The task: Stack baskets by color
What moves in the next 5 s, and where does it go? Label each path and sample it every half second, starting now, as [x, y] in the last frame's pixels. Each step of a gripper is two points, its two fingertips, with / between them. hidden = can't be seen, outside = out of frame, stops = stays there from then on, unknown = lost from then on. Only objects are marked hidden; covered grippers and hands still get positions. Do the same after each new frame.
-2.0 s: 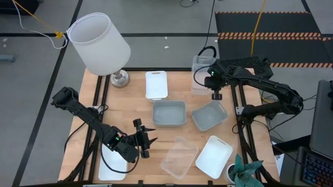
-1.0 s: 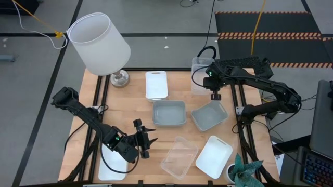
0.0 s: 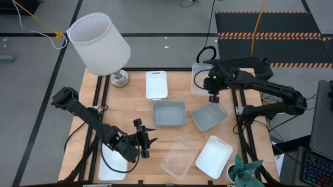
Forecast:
white plastic basket: [157, 86] [157, 86] [157, 86] [157, 86] [157, 86] [150, 80] [157, 78] [168, 77] [173, 82] [175, 84] [174, 86]
robot's left gripper: [156, 129]/[158, 137] [153, 107]/[154, 114] [147, 95]/[148, 102] [148, 95]/[148, 102] [148, 96]/[147, 101] [147, 98]/[147, 98] [154, 93]/[154, 93] [168, 98]/[168, 98] [173, 101]/[173, 101] [175, 104]/[175, 104] [176, 108]/[176, 108]
robot's right gripper: [205, 88]/[206, 85] [203, 109]/[203, 105] [205, 115]/[205, 112] [205, 115]/[205, 112] [205, 115]/[204, 111] [204, 115]/[203, 111] [200, 109]/[201, 105] [183, 111]/[184, 106] [187, 101]/[193, 95] [192, 95]/[195, 92] [193, 94]/[193, 94]

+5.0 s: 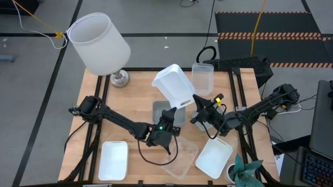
white plastic basket: [174, 86] [175, 87] [175, 87] [175, 90] [176, 92] [178, 96] [179, 95] [181, 93] stops
robot's left gripper: [176, 108]/[176, 108] [176, 109]/[176, 109] [176, 108]/[176, 108] [179, 111]/[179, 111] [173, 111]/[177, 117] [161, 103]/[169, 109] [155, 91]/[161, 97] [169, 95]/[173, 103] [160, 84]/[163, 91] [158, 80]/[162, 87] [161, 80]/[164, 84]
robot's right gripper: [193, 94]/[193, 94] [193, 94]/[195, 93] [192, 95]/[197, 91] [194, 92]/[194, 92] [195, 91]/[195, 91] [197, 95]/[197, 95] [200, 96]/[200, 96] [201, 95]/[201, 95] [201, 91]/[201, 91] stops

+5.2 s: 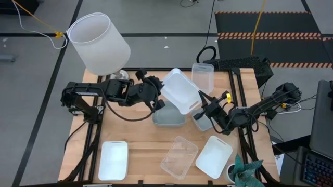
white plastic basket: [182, 91] [177, 97] [150, 118] [151, 118] [152, 118] [153, 116] [157, 109] [162, 103] [165, 102] [166, 102] [166, 105]
robot's left gripper: [163, 82]/[164, 84] [160, 85]/[160, 85] [139, 101]/[139, 101] [132, 118]/[132, 118] [134, 107]/[135, 108] [140, 99]/[140, 99] [140, 96]/[140, 96] [143, 91]/[143, 92] [145, 92]/[145, 92] [146, 97]/[149, 102] [146, 97]/[148, 111]
robot's right gripper: [199, 91]/[199, 91] [196, 96]/[200, 93] [195, 103]/[201, 96] [194, 104]/[200, 98] [179, 129]/[181, 120] [169, 133]/[171, 125] [174, 135]/[176, 128] [168, 129]/[170, 122] [169, 121]/[169, 118] [169, 120]/[169, 119] [170, 126]/[170, 125]

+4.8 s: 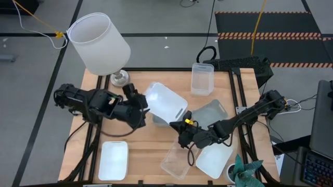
white plastic basket: [166, 103] [165, 116] [164, 135] [165, 142] [166, 143] [164, 140] [164, 138] [164, 137] [164, 136] [162, 126] [162, 113]
robot's left gripper: [146, 98]/[150, 110] [146, 103]/[148, 117] [152, 137]/[147, 146] [150, 151]/[145, 157] [150, 152]/[146, 156] [164, 131]/[163, 137] [167, 122]/[166, 134] [169, 119]/[169, 128] [166, 117]/[166, 125] [158, 116]/[158, 116] [152, 102]/[152, 102]
robot's right gripper: [170, 122]/[170, 122] [173, 132]/[173, 132] [181, 150]/[180, 150] [184, 154]/[184, 153] [184, 153]/[184, 153] [183, 152]/[183, 152] [181, 149]/[181, 149] [182, 149]/[181, 149] [182, 149]/[182, 149] [176, 141]/[175, 139] [176, 110]/[181, 102]

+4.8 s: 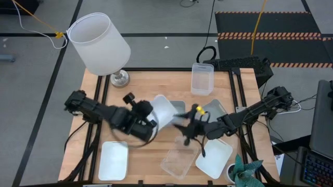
white plastic basket: [160, 114] [165, 111] [167, 112] [169, 112] [168, 113] [167, 116] [165, 116] [165, 117] [166, 119] [159, 119] [139, 143]
robot's left gripper: [149, 103]/[149, 103] [154, 101]/[154, 101] [156, 104]/[157, 104] [158, 106]/[163, 115] [167, 104]/[170, 113] [169, 99]/[170, 107] [167, 98]/[167, 105] [168, 103]/[168, 104] [168, 102]/[168, 103] [157, 103]/[157, 103] [136, 122]/[136, 122]
robot's right gripper: [172, 122]/[173, 115] [177, 106]/[181, 100] [179, 102]/[180, 101] [180, 101]/[180, 101] [179, 102]/[179, 102] [178, 104]/[178, 104] [178, 104]/[178, 104] [177, 105]/[177, 105] [177, 105]/[177, 105] [177, 114]/[179, 109] [189, 117]/[191, 109]

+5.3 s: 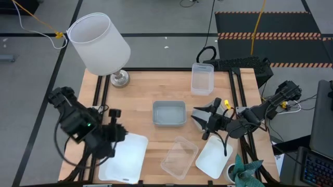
white plastic basket: [127, 158] [120, 161] [112, 164] [111, 163] [110, 163] [109, 162] [110, 161] stops
robot's left gripper: [128, 133]/[128, 133] [119, 141]/[119, 141] [112, 140]/[112, 140] [109, 141]/[109, 142] [110, 141]/[110, 141] [108, 141]/[108, 142] [108, 141]/[108, 141] [108, 140]/[108, 141] [108, 138]/[108, 144] [121, 131]/[121, 134] [134, 115]/[135, 118]
robot's right gripper: [191, 115]/[194, 108] [191, 115]/[194, 108] [191, 115]/[194, 108] [191, 115]/[194, 108] [191, 115]/[194, 108] [191, 115]/[194, 108] [191, 115]/[194, 108] [191, 115]/[194, 108] [191, 115]/[194, 108] [190, 119]/[192, 112] [188, 146]/[187, 138]

